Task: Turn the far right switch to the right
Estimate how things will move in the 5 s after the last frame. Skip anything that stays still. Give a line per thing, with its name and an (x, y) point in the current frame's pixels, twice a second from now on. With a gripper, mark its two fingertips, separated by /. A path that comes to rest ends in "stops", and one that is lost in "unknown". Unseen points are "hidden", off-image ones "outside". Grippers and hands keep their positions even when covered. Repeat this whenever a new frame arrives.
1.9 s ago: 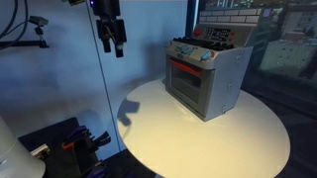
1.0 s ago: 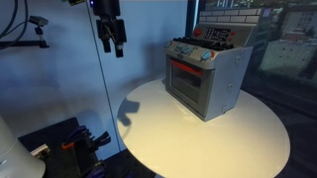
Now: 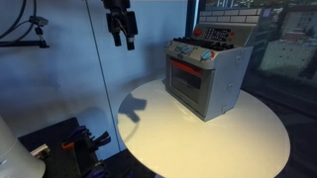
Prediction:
gripper: (131, 50)/(119, 47) (150, 39)/(138, 37) (174, 31)/(160, 30) (189, 33)/(175, 31) (189, 34)/(174, 32) (192, 37)/(177, 34) (198, 44)/(184, 40) (203, 50)/(189, 44) (204, 52)/(191, 45) (205, 54)/(192, 46) (205, 55)/(193, 47)

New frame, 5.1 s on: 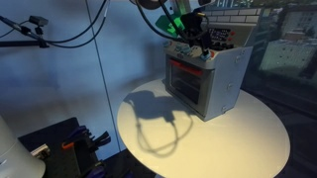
gripper: (205, 55)/(193, 47) (205, 55)/(192, 48) (206, 56)/(193, 48) (205, 56)/(195, 50) (205, 56)/(195, 50) (204, 55)/(197, 51) (205, 55)/(197, 51) (207, 55)/(197, 48) (210, 54)/(197, 47) (210, 54)/(200, 48) (210, 54)/(201, 49)

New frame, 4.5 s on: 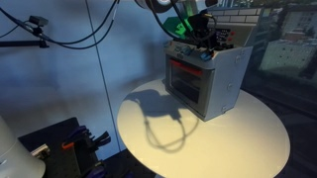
gripper: (210, 54)/(200, 48) (210, 54)/(201, 49) (210, 54)/(203, 50) (210, 53)/(206, 51) stops

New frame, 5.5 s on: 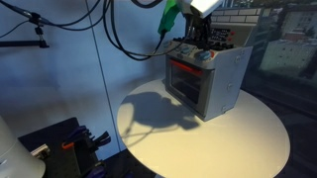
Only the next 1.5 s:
gripper: (206, 50)/(208, 38) (194, 54)/(197, 35) (182, 58)/(182, 40) (167, 59)/(166, 43)

